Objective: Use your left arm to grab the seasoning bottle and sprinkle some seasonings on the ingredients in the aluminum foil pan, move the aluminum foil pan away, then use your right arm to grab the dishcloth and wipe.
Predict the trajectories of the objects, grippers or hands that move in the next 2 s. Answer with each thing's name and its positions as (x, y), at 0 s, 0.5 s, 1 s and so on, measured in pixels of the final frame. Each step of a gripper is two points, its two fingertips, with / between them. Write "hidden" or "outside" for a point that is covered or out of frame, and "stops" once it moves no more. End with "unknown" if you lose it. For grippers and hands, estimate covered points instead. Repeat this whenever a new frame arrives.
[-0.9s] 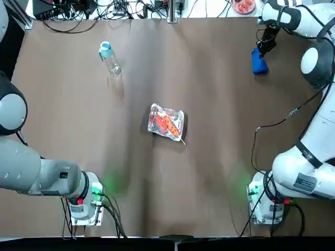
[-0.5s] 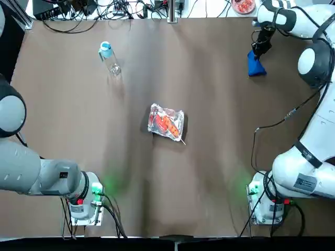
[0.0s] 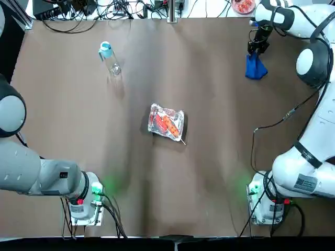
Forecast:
right gripper: (250, 55)/(258, 56) (249, 43)/(262, 42) (254, 36)/(269, 33) (260, 29)/(277, 24) (264, 23)/(283, 17)

